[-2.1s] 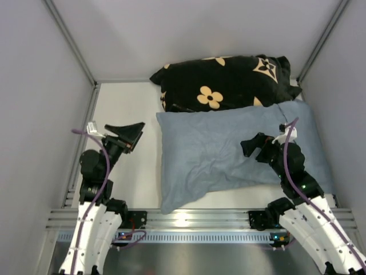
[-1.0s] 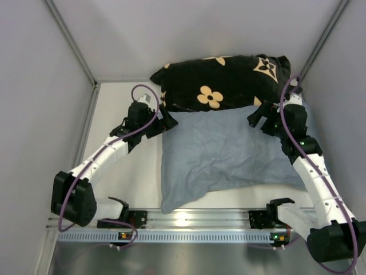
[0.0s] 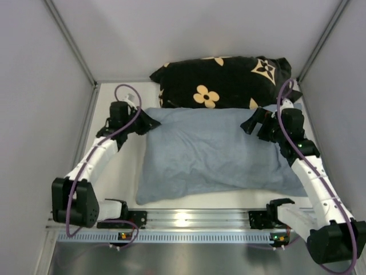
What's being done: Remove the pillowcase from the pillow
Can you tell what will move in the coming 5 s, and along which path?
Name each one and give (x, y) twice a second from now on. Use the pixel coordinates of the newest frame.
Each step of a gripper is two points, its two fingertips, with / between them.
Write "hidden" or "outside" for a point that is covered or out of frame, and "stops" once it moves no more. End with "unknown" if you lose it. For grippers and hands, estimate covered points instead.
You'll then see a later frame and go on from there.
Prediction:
blue-gray pillowcase: (221, 151) (191, 150) (193, 153) (193, 153) (192, 153) (190, 153) (175, 151) (168, 150) (166, 150) (166, 151) (163, 152)
white pillow: hidden hidden hidden hidden hidden (179, 151) (167, 149) (158, 147) (157, 148) (157, 149) (152, 150)
robot's left gripper: (158, 124)/(159, 123) (114, 123)/(129, 110) (180, 115)/(201, 115) (200, 131)/(221, 135) (217, 140)/(238, 145) (218, 142)/(218, 142) (174, 131)/(174, 131) (181, 138)/(199, 141) (200, 151)/(220, 160) (195, 159)/(215, 167) (203, 167)/(204, 167)
robot's right gripper: (242, 124)/(259, 130) (235, 129)/(252, 134) (229, 136)/(247, 138) (248, 144)/(248, 144) (249, 144)/(249, 144) (248, 147)/(249, 147) (238, 154)/(239, 154) (228, 163)/(228, 163) (227, 161)/(228, 161) stops

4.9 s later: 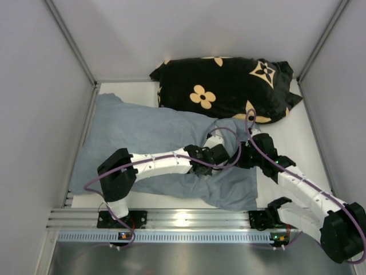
blue-gray pillowcase: (163, 152) (165, 151) (163, 150) (158, 146) (153, 148) (148, 157) (146, 158) (143, 161) (140, 163) (150, 156) (148, 158)
white pillow: (152, 150) (154, 148) (153, 148) (150, 144) (144, 146) (137, 152) (136, 153) (139, 156) (141, 157) (153, 154) (155, 156)
robot's left gripper: (203, 168)/(203, 168) (205, 157)/(206, 157) (205, 156)/(205, 156) (195, 136)/(195, 136) (180, 153)/(180, 153) (181, 160)/(181, 160) (178, 165)/(179, 165) (169, 169)/(170, 170) (183, 165)/(183, 165) (199, 147)/(215, 150) (183, 152)/(199, 156)
robot's right gripper: (229, 161)/(230, 161) (218, 164)/(232, 165) (211, 175)/(216, 178) (221, 174)/(221, 174) (211, 157)/(221, 158) (211, 160)/(226, 156) (202, 151)/(215, 146) (226, 141)/(226, 141) (224, 145)/(243, 146) (219, 164)/(233, 162) (212, 174)/(226, 174)

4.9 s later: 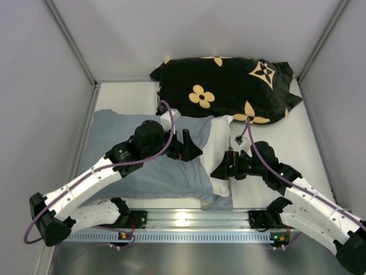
blue-gray pillowcase: (148, 158) (148, 158) (151, 158) (153, 159) (155, 156) (148, 159) (140, 163) (132, 168) (119, 172) (113, 174) (112, 175)
white pillow: (155, 156) (155, 156) (159, 156) (162, 155) (169, 152) (166, 156) (163, 160) (158, 163) (146, 166) (142, 171) (141, 174)
robot's left gripper: (186, 147)/(202, 152) (185, 160)/(201, 165) (186, 166)/(203, 171) (189, 165)/(204, 169) (181, 154)/(181, 154) (148, 153)/(152, 152) (175, 116)/(198, 120) (190, 125)/(200, 129) (153, 131)/(154, 131) (158, 143)/(158, 143) (158, 144)/(158, 144)
robot's right gripper: (211, 174)/(223, 173) (213, 177)/(229, 179) (208, 180)/(208, 180) (213, 172)/(213, 172) (230, 153)/(231, 153) (236, 159)/(236, 159) (216, 180)/(216, 180) (217, 180)/(217, 180) (208, 174)/(223, 168) (184, 152)/(198, 140) (175, 150)/(189, 138)

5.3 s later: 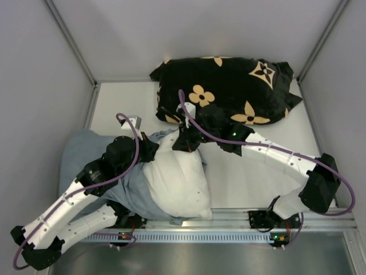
blue-gray pillowcase: (112, 175) (112, 176) (123, 175) (142, 170) (153, 164) (154, 161) (157, 160) (159, 160) (158, 159) (156, 159) (154, 159)
white pillow: (141, 174) (141, 178) (157, 179) (177, 170) (183, 160) (184, 158) (187, 156) (189, 155) (188, 155) (186, 156) (185, 157)
robot's left gripper: (157, 145)/(158, 145) (153, 144)/(167, 144) (155, 135)/(155, 135) (138, 131)/(139, 131) (138, 141)/(159, 139) (129, 151)/(151, 147) (129, 157)/(150, 152) (136, 161)/(151, 157) (142, 160)/(142, 160) (91, 153)/(91, 153) (98, 158)/(116, 148)
robot's right gripper: (173, 147)/(174, 147) (179, 159)/(179, 159) (196, 165)/(197, 165) (235, 129)/(236, 129) (233, 125)/(234, 125) (236, 124)/(237, 124) (237, 123)/(238, 123) (238, 121)/(239, 121) (235, 119)/(235, 119) (236, 125)/(236, 125) (235, 124)/(235, 125)

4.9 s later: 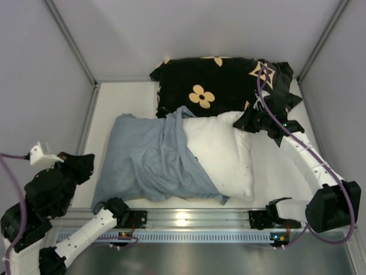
blue-gray pillowcase: (154, 159) (154, 159) (147, 159) (144, 159) (168, 158) (184, 151) (192, 151) (193, 150) (184, 152) (182, 159) (175, 160)
white pillow: (185, 157) (184, 156) (184, 156) (190, 154) (208, 150) (224, 143) (230, 142) (232, 141) (229, 141) (228, 144) (220, 144)
robot's left gripper: (90, 156)/(92, 154) (131, 157)/(153, 152) (119, 153)/(119, 153) (80, 158)/(80, 158) (122, 156)/(126, 155) (125, 157)/(147, 154) (146, 164)/(167, 163) (167, 170)/(168, 170) (93, 143)/(94, 143) (36, 158)/(36, 158) (126, 143)/(150, 142)
robot's right gripper: (235, 125)/(235, 125) (235, 123)/(236, 123) (236, 122)/(237, 123) (247, 120)/(248, 120) (263, 117)/(264, 118) (287, 110)/(287, 111) (285, 108)/(286, 109) (284, 103)/(284, 104) (274, 105)/(274, 105) (286, 105)/(286, 106) (261, 103)/(261, 103)

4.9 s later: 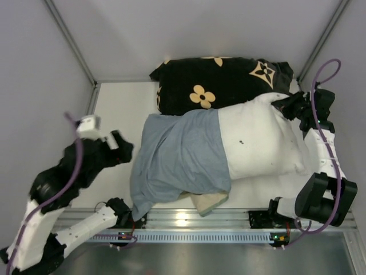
blue-gray pillowcase: (179, 158) (156, 167) (151, 167) (144, 163) (142, 156) (149, 155) (149, 157) (145, 158) (134, 158) (123, 161) (123, 159)
white pillow: (225, 143) (198, 149) (194, 150) (194, 149) (202, 146) (207, 143) (203, 143) (199, 147) (191, 153) (184, 158) (187, 164)
robot's left gripper: (109, 148)/(132, 144) (149, 126)/(171, 129) (146, 131)/(147, 131) (112, 126)/(112, 126) (105, 131)/(105, 131) (119, 133)/(135, 128) (112, 128)/(131, 118) (129, 132)/(145, 123) (137, 122)/(137, 122) (137, 136)/(137, 136) (140, 149)/(140, 149)
robot's right gripper: (272, 103)/(272, 103) (243, 107)/(243, 107) (243, 108)/(243, 108) (244, 109)/(245, 109) (268, 111)/(268, 111) (260, 109)/(260, 110) (244, 102)/(244, 103) (239, 105)/(248, 110) (236, 108)/(253, 112) (221, 104)/(238, 100) (177, 149)/(182, 133)

